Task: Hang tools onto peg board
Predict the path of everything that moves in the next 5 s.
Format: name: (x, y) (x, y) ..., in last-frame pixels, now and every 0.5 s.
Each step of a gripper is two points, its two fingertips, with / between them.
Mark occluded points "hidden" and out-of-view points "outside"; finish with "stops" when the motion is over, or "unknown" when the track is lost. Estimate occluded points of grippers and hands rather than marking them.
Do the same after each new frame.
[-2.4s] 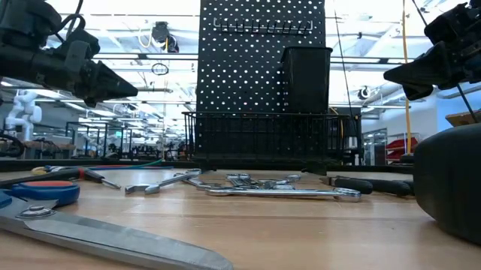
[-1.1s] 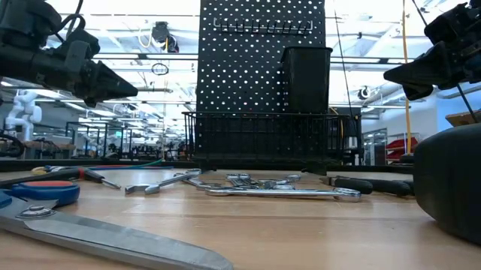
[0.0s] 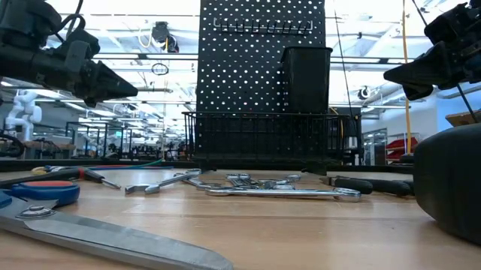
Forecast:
robot's left gripper: (138, 93)/(138, 92) (138, 93)/(138, 92) (138, 93)/(138, 92) (138, 93)/(138, 92) (140, 75)/(140, 74) (138, 43)/(137, 41) (154, 30)/(153, 29) (153, 20)/(152, 19) (157, 47)/(155, 46) (174, 55)/(171, 54) (158, 58)/(155, 56)
robot's right gripper: (383, 82)/(383, 82) (383, 82)/(383, 82) (389, 78)/(389, 78) (387, 78)/(387, 78) (387, 75)/(387, 75) (384, 46)/(384, 46) (374, 16)/(368, 26) (387, 34)/(380, 48) (462, 100)/(459, 107) (477, 128)/(474, 131) (457, 143)/(456, 143)

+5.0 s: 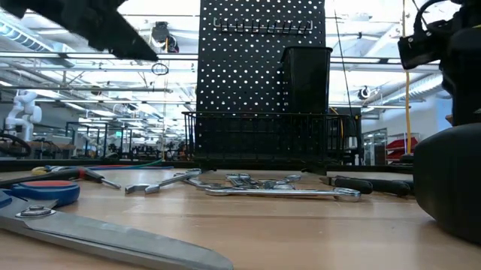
red and black screwdriver: hidden hidden hidden hidden hidden hidden hidden hidden (360, 97) (314, 15) (305, 4)
red and black screwdriver: (410, 187) (410, 187) (410, 187) (410, 187) (410, 187) (410, 187) (410, 187) (407, 186) (394, 185) stops
black-handled pliers: (365, 185) (365, 185) (365, 185) (365, 185) (365, 185) (365, 185) (365, 185) (363, 185) (356, 184) stops
robot's left gripper: (158, 58)/(155, 56) (152, 77)/(149, 72) (155, 77)/(151, 73) (155, 79)/(152, 75) (155, 79)/(152, 75) (155, 79)/(152, 76) (154, 82)/(151, 79) (153, 86)/(151, 83) (153, 87)/(150, 84) (154, 85)/(152, 82) (158, 66)/(159, 62)
robot's right gripper: (457, 143)/(456, 143) (422, 127)/(428, 135) (452, 125)/(429, 132) (443, 117)/(399, 113) (447, 165)/(403, 154) (449, 189)/(407, 178) (448, 200)/(421, 195) (432, 201)/(427, 200) (355, 102)/(352, 102) outside outside

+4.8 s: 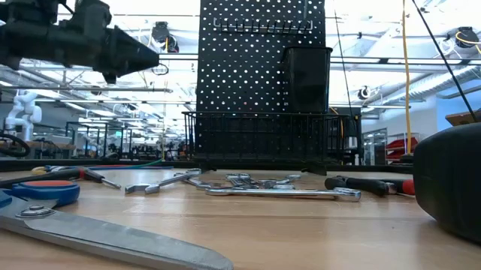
red and black screwdriver: (306, 4) (303, 5) (281, 5) (247, 4) (231, 7) (228, 13) (225, 21) (222, 34) stops
robot's left gripper: (159, 61)/(160, 56) (157, 72)/(159, 69) (156, 78)/(158, 75) (157, 74)/(158, 70) (156, 78)/(158, 75) stops
robot's right gripper: outside outside outside outside outside outside (226, 7)/(228, 8) (224, 12)/(231, 14) (225, 7)/(231, 9) outside (279, 20)/(284, 26)

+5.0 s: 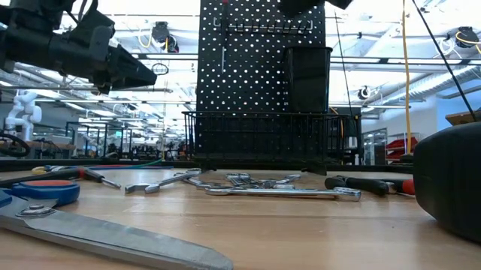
red and black screwdriver: (394, 185) (394, 185) (394, 185) (394, 185) (394, 185) (395, 185) (394, 186) (365, 159) (303, 91) (247, 32) (228, 3)
black-handled pliers: (356, 184) (356, 184) (356, 184) (356, 184) (356, 184) (356, 184) (350, 184) (326, 184) (304, 182) stops
robot's left gripper: (156, 80)/(158, 77) (158, 73)/(156, 69) (158, 73)/(156, 69) (160, 52)/(155, 46) (168, 20)/(159, 12) (214, 34)/(207, 29) (221, 40)/(214, 35) (221, 40)/(214, 36) (221, 41)/(216, 38) (203, 23)/(200, 19) outside
robot's right gripper: (279, 20)/(284, 26) (380, 96)/(373, 99) (395, 144)/(375, 138) (395, 176)/(376, 171) (395, 188)/(376, 184) (396, 193)/(377, 189) (399, 206)/(388, 204) (364, 186)/(359, 185) (297, 91)/(295, 91) (224, 14)/(223, 16) outside

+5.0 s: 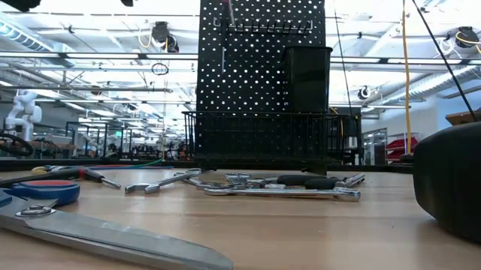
red and black screwdriver: (228, 3) (236, 9) (240, 12) (240, 16) (241, 22) (241, 28) (241, 34) stops
robot's left gripper: outside outside outside outside outside outside outside outside (172, 1)/outside (146, 46)/(143, 37) (117, 86)/(117, 80)
robot's right gripper: outside outside (239, 3)/(241, 4) (241, 8)/(242, 9) (238, 16)/(240, 17) (235, 17)/(242, 20) (236, 6)/(243, 8) outside (232, 10)/(238, 13) (188, 46)/(195, 51) (121, 96)/(132, 102)

